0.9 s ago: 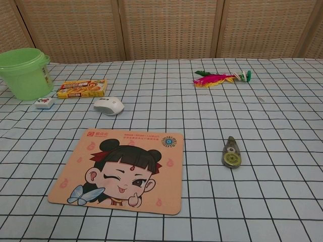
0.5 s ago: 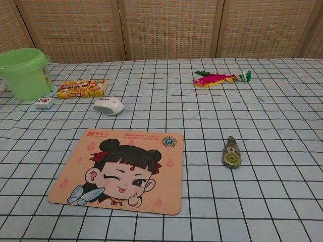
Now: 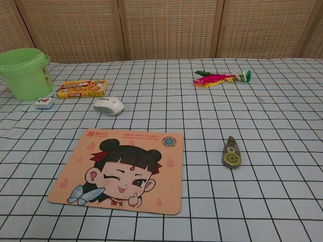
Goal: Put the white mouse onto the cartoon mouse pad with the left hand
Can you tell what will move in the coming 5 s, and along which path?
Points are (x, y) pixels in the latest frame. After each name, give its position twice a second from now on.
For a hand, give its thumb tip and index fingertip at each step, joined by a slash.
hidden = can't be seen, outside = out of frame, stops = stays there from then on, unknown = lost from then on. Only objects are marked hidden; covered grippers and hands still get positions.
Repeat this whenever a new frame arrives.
white computer mouse: (109, 106) (109, 106) (109, 106) (109, 106) (109, 106) (109, 106) (108, 106) (122, 95) (126, 125) (124, 149) (116, 161)
silver and black robot hand: outside (17, 99)/(41, 56) (47, 97)/(70, 65) (78, 105)/(99, 82) (91, 108)/(112, 87) (100, 113)/(121, 94) (102, 113)/(117, 100) (116, 105)/(131, 89) (115, 134)/(139, 120) (108, 155)/(137, 146) (101, 166)/(130, 160)

